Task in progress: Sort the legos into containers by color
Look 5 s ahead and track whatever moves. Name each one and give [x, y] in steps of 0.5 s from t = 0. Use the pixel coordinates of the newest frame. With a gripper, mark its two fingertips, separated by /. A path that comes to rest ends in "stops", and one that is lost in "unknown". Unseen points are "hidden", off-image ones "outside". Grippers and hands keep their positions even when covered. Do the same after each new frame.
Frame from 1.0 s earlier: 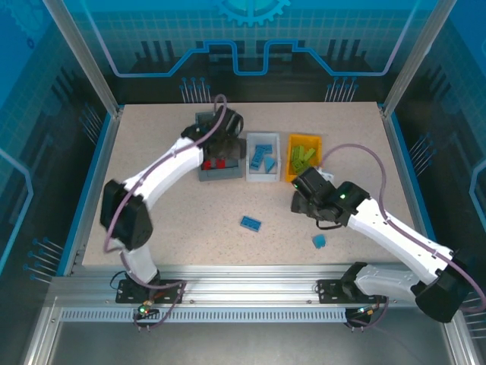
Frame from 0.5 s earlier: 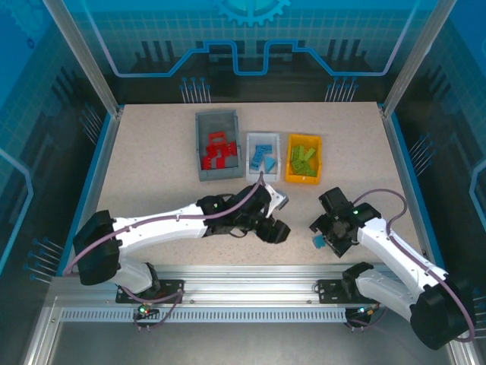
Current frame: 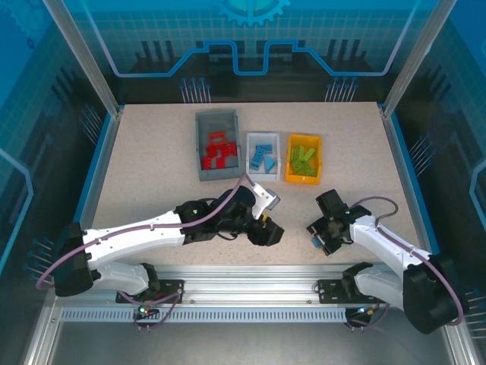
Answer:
small rounded blue lego: [318, 241] [304, 222] [270, 173] [265, 166] [268, 163] stops
flat rectangular blue lego: hidden hidden [251, 224] [251, 224] [251, 224] [251, 224] [251, 224] [254, 218] [268, 159] stops
robot's left gripper: [270, 221]/[283, 232] [258, 205]/[273, 215] [226, 170]/[243, 170] [226, 175]/[243, 175] [223, 194]/[241, 194] [206, 216]/[223, 215] [188, 227]/[204, 222] [191, 224]/[207, 219] [210, 197]/[226, 194] [210, 197]/[227, 195] [191, 192]/[214, 183]
robot's right gripper: [312, 234]/[321, 246] [312, 232]/[318, 238] [261, 163]/[269, 164] [261, 160]/[271, 162] [258, 150]/[272, 152] [244, 207]/[260, 196] [244, 231]/[254, 217] [250, 215]/[255, 210] [266, 148]/[274, 148] [263, 149]/[277, 149] [267, 143]/[289, 143]

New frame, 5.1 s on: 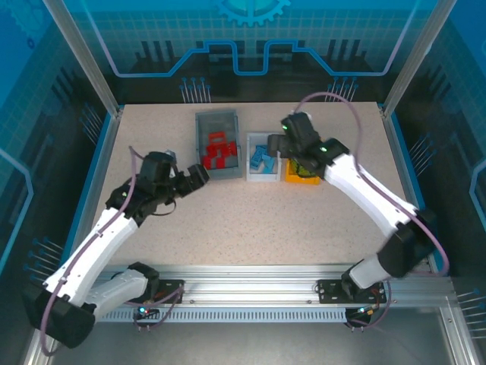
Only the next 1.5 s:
robot's left gripper: [182, 188]/[204, 176] [140, 191]/[166, 180] [152, 176]/[178, 173] [150, 171]/[176, 168]
robot's right gripper: [276, 143]/[305, 144] [348, 187]/[377, 196] [335, 179]/[361, 183] [317, 170]/[342, 168]

